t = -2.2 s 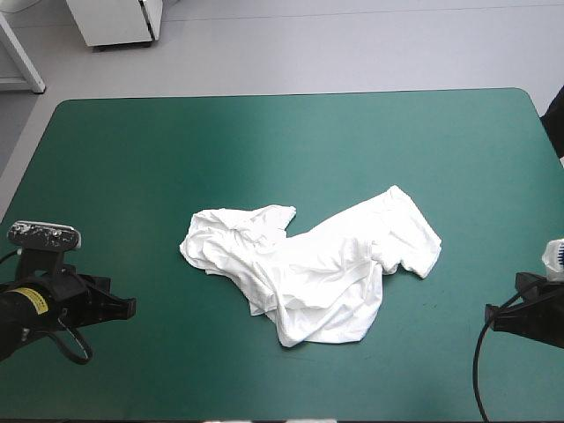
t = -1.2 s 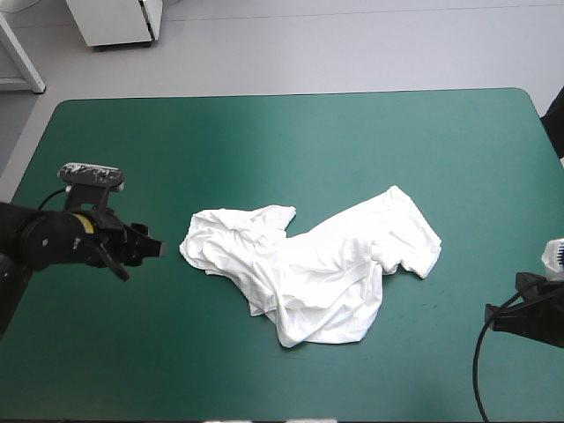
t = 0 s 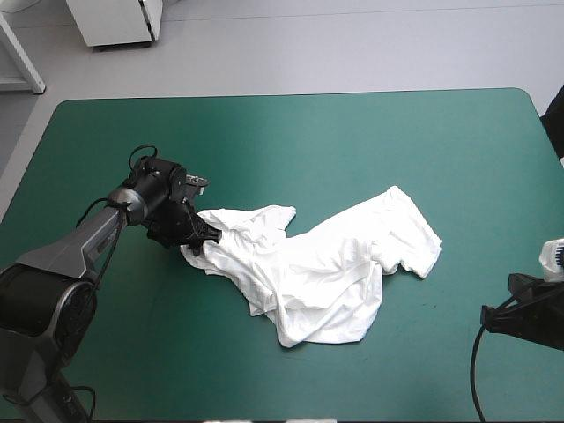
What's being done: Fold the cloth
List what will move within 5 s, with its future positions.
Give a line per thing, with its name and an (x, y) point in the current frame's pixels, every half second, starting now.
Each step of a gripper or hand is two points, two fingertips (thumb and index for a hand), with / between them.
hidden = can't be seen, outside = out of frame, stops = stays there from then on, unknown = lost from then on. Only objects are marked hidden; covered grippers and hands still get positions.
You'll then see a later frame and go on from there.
white T-shirt: (316, 264) (316, 264) (316, 264) (316, 264) (316, 264) (317, 241) (317, 203) (318, 165) (334, 176) (332, 192) (326, 200)
left gripper: (167, 245)/(196, 253) (179, 248)/(195, 252) (189, 250)/(194, 252) (189, 250)/(194, 252) (189, 244)/(194, 246) outside outside outside (197, 107)/(201, 111) (217, 137)/(221, 140) (226, 156)/(231, 158)
right gripper: (498, 320)/(513, 281) (468, 287)/(478, 253) (438, 254)/(445, 227) (425, 244)/(451, 246) (429, 246)/(440, 246) (458, 206)/(463, 202) (501, 139)/(508, 131) (545, 72)/(552, 60) (485, 60)/(490, 54) (436, 102)/(441, 100) (413, 140)/(419, 140)

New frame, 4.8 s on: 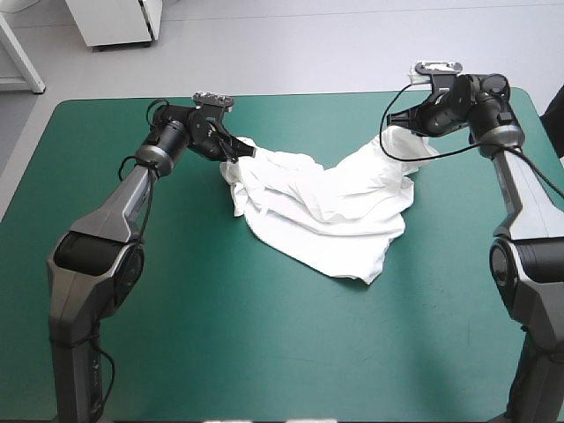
left gripper: (231, 159)/(235, 160) (220, 153)/(225, 154) (198, 145)/(221, 147) (190, 119)/(214, 123) (185, 131)/(209, 135) (194, 151)/(208, 154) (205, 155)/(211, 157) stops
right gripper: (412, 131)/(418, 131) (414, 150)/(420, 150) (409, 148)/(432, 152) (410, 137)/(437, 140) (407, 131)/(434, 134) (405, 129)/(430, 132) (395, 144)/(421, 147) (374, 193)/(401, 193) (368, 246)/(396, 242) (363, 269)/(391, 265) (362, 276)/(377, 274)

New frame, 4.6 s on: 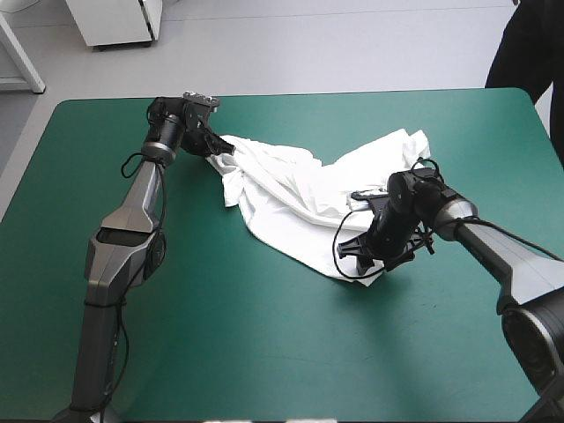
white T-shirt: (323, 199) (323, 199) (316, 189) (302, 161) (294, 134) (286, 160) (310, 220) (316, 232) (314, 238) stops
left gripper: (206, 155)/(211, 157) (206, 155)/(211, 157) (202, 140)/(206, 141) (191, 96)/(195, 98) (155, 27)/(160, 31) outside (193, 51)/(197, 56) (232, 113)/(236, 115) (238, 150)/(243, 151) (221, 144)/(244, 149) (203, 139)/(227, 143)
right gripper: (362, 272)/(389, 269) (362, 277)/(374, 275) (371, 249)/(376, 247) (388, 171)/(393, 167) (451, 58)/(456, 50) outside (403, 37)/(408, 33) (397, 102)/(402, 101) (406, 148)/(411, 147) (406, 148)/(430, 148) (409, 129)/(434, 131)
human hand: outside (543, 26)/(544, 36) (496, 25)/(496, 34) outside outside outside outside outside outside outside outside

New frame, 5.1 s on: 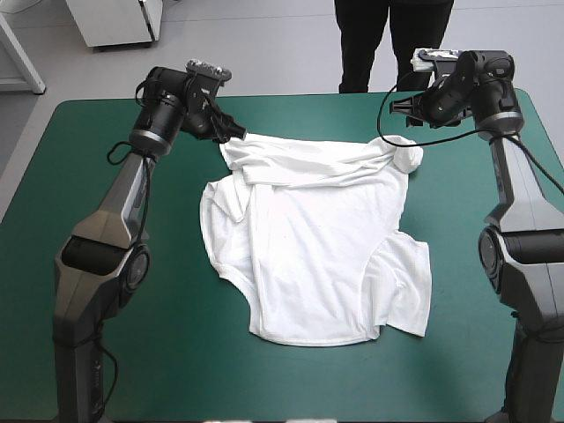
white T-shirt: (314, 238) (314, 238) (314, 238) (314, 238) (314, 238) (314, 238) (314, 238) (314, 238) (314, 237) (312, 222) (313, 177)
left gripper: (199, 137)/(223, 142) (185, 184)/(212, 191) (186, 198)/(211, 204) (202, 202)/(211, 205) (207, 204)/(211, 205) (207, 204)/(211, 205) (207, 204)/(211, 205) (207, 204)/(211, 205) (207, 200)/(211, 201) (197, 166)/(202, 169) (153, 101)/(158, 105)
right gripper: (410, 124)/(435, 127) (403, 123)/(427, 126) (403, 123)/(427, 126) (404, 127)/(429, 129) (412, 159)/(438, 159) (415, 220)/(444, 220) (414, 289)/(444, 288) (411, 323)/(438, 322) (416, 315)/(422, 314) (431, 249)/(437, 247) (475, 126)/(481, 120)

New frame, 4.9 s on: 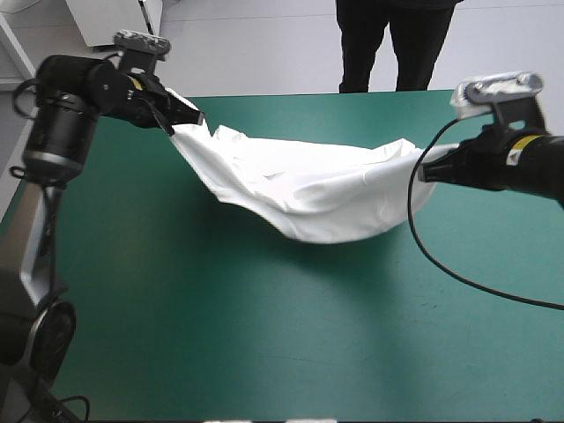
white T-shirt: (308, 181) (322, 173) (300, 212) (298, 240) (305, 261) (307, 270) stops
left gripper: (171, 111)/(175, 115) (106, 72)/(109, 78) outside outside (191, 68)/(195, 72) (223, 122)/(228, 124) (224, 140)/(232, 142) (207, 146)/(229, 151) (168, 190)/(194, 195) (135, 285)/(164, 287) (122, 358)/(152, 359)
right gripper: (459, 152)/(464, 148) (520, 54)/(525, 44) outside outside (418, 92)/(423, 90) (406, 126)/(412, 126) (408, 141)/(417, 142) (404, 147)/(428, 149) (408, 149)/(431, 151) (412, 142)/(437, 144) (417, 131)/(447, 135)

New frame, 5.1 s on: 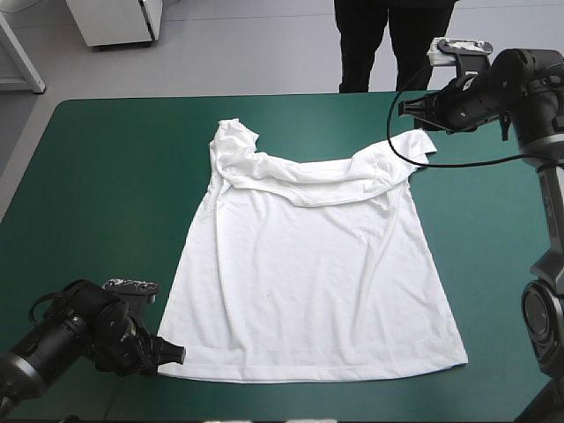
white T-shirt: (307, 271) (307, 271) (307, 271) (307, 271) (307, 271) (307, 271) (307, 271) (307, 265) (310, 236) (313, 206) (315, 183)
left gripper: (121, 372)/(151, 374) (133, 369)/(156, 371) (152, 368)/(160, 370) (156, 368)/(161, 370) (156, 368)/(161, 370) (156, 368)/(161, 370) (156, 368)/(161, 370) (146, 343)/(151, 345) (96, 220)/(101, 224) (46, 98)/(51, 102) (7, 2)/(12, 7)
right gripper: (419, 128)/(450, 132) (419, 122)/(453, 129) (449, 195)/(479, 200) (458, 302)/(492, 308) (462, 362)/(495, 368) (462, 368)/(486, 373) (458, 362)/(472, 363) (456, 356)/(461, 355) outside outside outside

